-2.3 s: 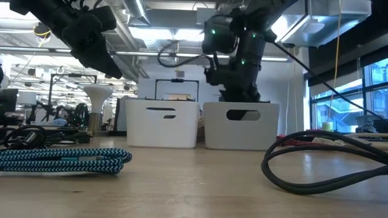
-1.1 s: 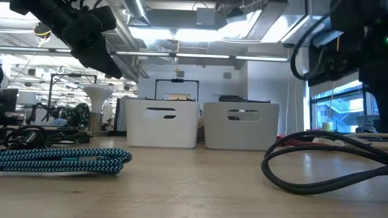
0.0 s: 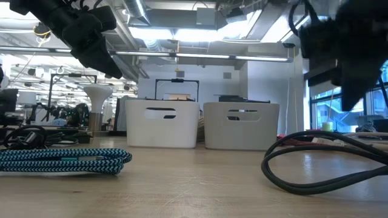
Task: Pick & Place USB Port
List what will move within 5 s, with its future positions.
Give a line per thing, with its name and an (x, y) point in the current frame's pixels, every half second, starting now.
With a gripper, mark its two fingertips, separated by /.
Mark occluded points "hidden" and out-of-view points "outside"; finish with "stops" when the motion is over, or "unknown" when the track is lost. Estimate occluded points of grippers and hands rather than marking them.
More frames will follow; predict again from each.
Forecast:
red coiled cable: (301, 141) (301, 141) (301, 141) (301, 141) (301, 142) (301, 140) (298, 124) (283, 69) (282, 42) (293, 74) (307, 121)
white coiled cable: (353, 142) (353, 142) (353, 142) (352, 142) (351, 142) (353, 142) (353, 132) (338, 98) (333, 81) (345, 102) (362, 133)
robot's left gripper: (120, 77)/(121, 76) (127, 69)/(128, 67) (128, 68)/(129, 66) (129, 67)/(130, 64) (129, 67)/(130, 65) (129, 67)/(130, 65) (129, 67)/(130, 65) (128, 68)/(129, 65) (127, 69)/(128, 67) (152, 62)/(152, 60) (155, 63)/(156, 61)
robot's right gripper: (348, 105)/(346, 111) (323, 107)/(322, 112) (293, 118)/(295, 119) (304, 142)/(306, 141) (296, 148)/(299, 148) (299, 148)/(299, 148) (295, 124)/(295, 124) (281, 70)/(282, 70) (284, 48)/(284, 48) (301, 78)/(301, 78) (311, 129)/(311, 129)

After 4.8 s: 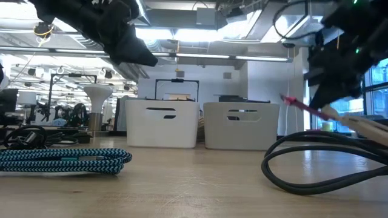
red coiled cable: (306, 108) (309, 141) (303, 141) (301, 141) (299, 138) (279, 106) (244, 47) (217, 7) (207, 9) (198, 11) (197, 11)
white coiled cable: (361, 126) (364, 145) (361, 144) stops
robot's left gripper: (155, 64)/(156, 62) (155, 63)/(156, 62) (155, 64)/(155, 62) (155, 64)/(155, 62) (155, 64)/(155, 62) (153, 66)/(154, 64) (166, 40)/(167, 38) (180, 9)/(179, 5) (181, 0)/outside outside outside
robot's right gripper: (310, 110)/(310, 110) (314, 146)/(314, 146) (297, 134)/(301, 135) (293, 130)/(299, 132) (296, 146)/(300, 147) (273, 113)/(274, 113) (236, 20)/(236, 20) outside outside outside outside

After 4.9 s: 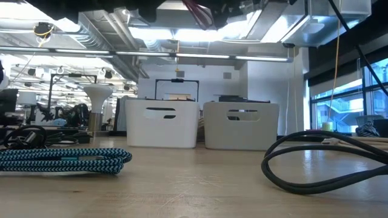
red coiled cable: (197, 11) (195, 12) (179, 53) (173, 86) (169, 111) hidden hidden hidden hidden hidden hidden
robot's left gripper: outside outside (179, 46)/(179, 46) (173, 90)/(172, 90) (170, 119)/(169, 120) (171, 121)/(167, 123) (175, 92)/(167, 98) (108, 33)/(105, 28) (28, 93)/(22, 91) (65, 103)/(66, 104) (73, 129)/(74, 131)
robot's right gripper: outside outside/(183, 0) (246, 38)/(248, 42) (256, 42)/(258, 45) (258, 45)/(261, 47) stops

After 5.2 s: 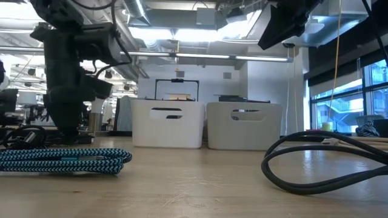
small black bundled cable: (70, 139) (70, 139) (68, 139) (71, 135) (98, 105) (140, 62) (181, 24) (181, 17) (180, 15) (179, 11) (182, 8)
robot's left gripper: (67, 145)/(68, 146) (66, 132)/(67, 132) (69, 134)/(70, 133) (66, 145)/(67, 145) (89, 111)/(89, 111) (159, 25)/(159, 25) (183, 22)/(183, 22) (182, 12)/(182, 12) (181, 8)/(181, 8) (180, 1)/(180, 1) outside
robot's right gripper: (259, 46)/(262, 49) (259, 46)/(262, 48) (259, 46)/(262, 49) (259, 46)/(262, 49) (259, 46)/(262, 49) (255, 42)/(258, 45) (226, 15)/(228, 23) (192, 9)/(194, 18) (180, 10)/(183, 20) (179, 6)/(182, 16) (172, 10)/(176, 18)

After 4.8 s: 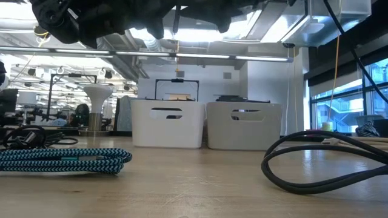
small black bundled cable: (178, 8) (189, 8) (201, 9) (217, 47) (232, 85) (245, 115) hidden hidden hidden hidden hidden
robot's left gripper: outside outside (183, 15)/(180, 10) (186, 25)/(184, 17) (186, 25)/(184, 17) (186, 27)/(185, 20) (185, 34)/(184, 27) (184, 30)/(182, 23) (184, 33)/(182, 26) stops
robot's right gripper: (178, 7)/(181, 16) (170, 22)/(171, 23) (198, 29)/(199, 29) (246, 72)/(246, 73) (243, 114)/(244, 114) (237, 117)/(241, 121) (251, 73)/(255, 79) outside/(376, 82) outside outside outside

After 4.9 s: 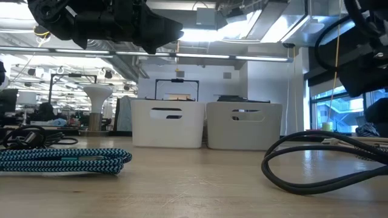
black-and-white braided cable: (382, 153) (346, 19) (233, 15) (210, 8) (197, 10) (187, 18) (183, 36) (179, 53) (173, 87) (169, 116) hidden
robot's left gripper: (184, 34)/(182, 27) (184, 33)/(182, 26) (184, 15)/(182, 6) outside outside outside outside (194, 40)/(193, 40) (169, 92)/(168, 93) (169, 128)/(167, 129) (179, 121)/(172, 124)
robot's right gripper: outside (323, 7)/(320, 9) (223, 1)/(223, 2) outside outside (181, 1)/(181, 2) (199, 10)/(200, 13) (266, 41)/(266, 40) (269, 43)/(269, 40) stops

